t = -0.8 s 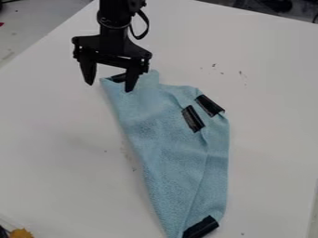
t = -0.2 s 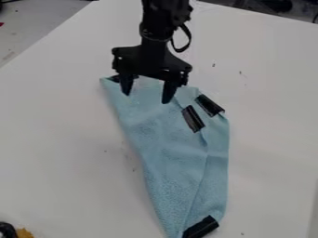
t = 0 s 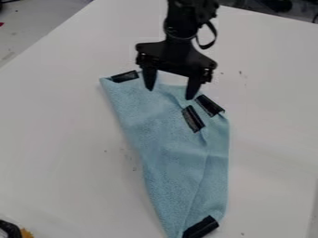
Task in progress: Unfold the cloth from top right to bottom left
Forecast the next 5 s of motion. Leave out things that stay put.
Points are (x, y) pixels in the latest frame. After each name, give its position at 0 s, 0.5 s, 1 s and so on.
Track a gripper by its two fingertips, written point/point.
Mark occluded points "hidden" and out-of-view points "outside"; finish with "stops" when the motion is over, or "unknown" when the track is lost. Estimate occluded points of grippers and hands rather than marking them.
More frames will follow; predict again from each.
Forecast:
light blue cloth with black tape: (174, 144) (174, 144) (174, 144) (174, 144) (178, 142) (179, 140) (173, 141) (144, 147) (122, 153) (120, 153) (118, 154)
black robot gripper: (150, 90)/(188, 99) (174, 98)/(210, 106) (180, 107)/(214, 115) (182, 114)/(210, 121) (191, 118)/(202, 121) (187, 101)/(191, 102) (140, 93)/(144, 93) (53, 123)/(58, 122) (17, 156)/(22, 155) (6, 138)/(27, 137) (0, 127)/(30, 127)

